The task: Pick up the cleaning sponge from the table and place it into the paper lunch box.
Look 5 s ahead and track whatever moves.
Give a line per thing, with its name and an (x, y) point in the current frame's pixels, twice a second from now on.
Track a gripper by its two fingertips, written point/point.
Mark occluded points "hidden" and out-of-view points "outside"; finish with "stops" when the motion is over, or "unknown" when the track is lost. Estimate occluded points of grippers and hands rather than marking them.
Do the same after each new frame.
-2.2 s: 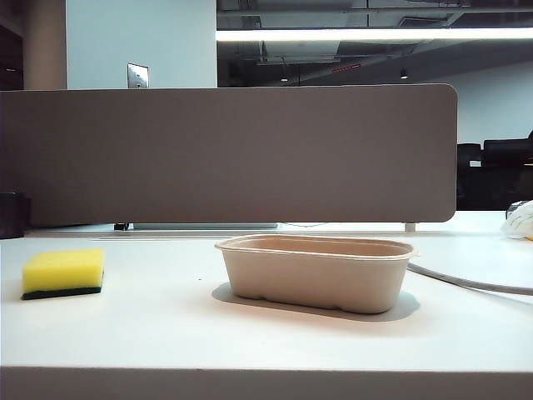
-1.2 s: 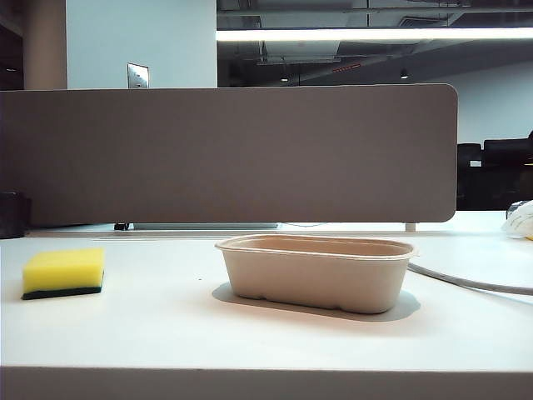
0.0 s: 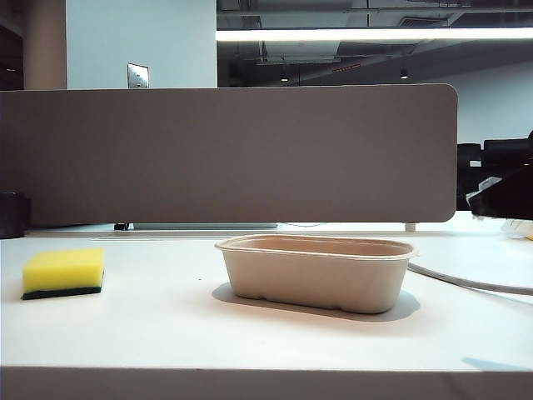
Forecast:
yellow and green sponge: (63, 273) (63, 273) (63, 273) (63, 273) (63, 273) (63, 273) (76, 272) (96, 268) (115, 256) (225, 138) (288, 138)
robot's left gripper: outside outside outside outside outside/(46, 37) (48, 211)/(113, 181) (41, 264)/(114, 238) (62, 289)/(128, 271) (108, 283)/(115, 280) (227, 139)/(230, 133) (295, 158)/(299, 154)

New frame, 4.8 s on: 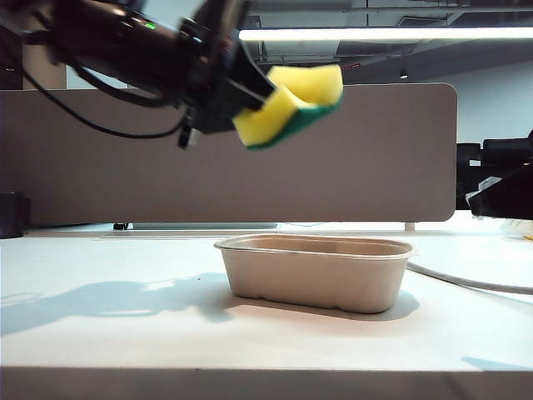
yellow and green sponge: (288, 105) (289, 184) (295, 230) (299, 238) stops
robot's left gripper: (292, 123)/(296, 117) (293, 198)/(297, 195) (280, 209)/(319, 180) (261, 177)/(307, 135) outside outside outside outside outside outside outside

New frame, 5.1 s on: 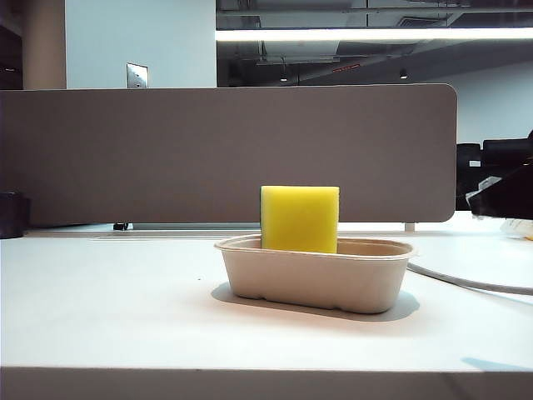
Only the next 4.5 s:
robot's right gripper: (467, 206)/(467, 206) (467, 206)/(467, 206) (467, 206)/(467, 206) (467, 206)/(467, 206) (467, 206)/(467, 206) (467, 206)/(467, 206) (526, 151)/(526, 151) outside outside outside

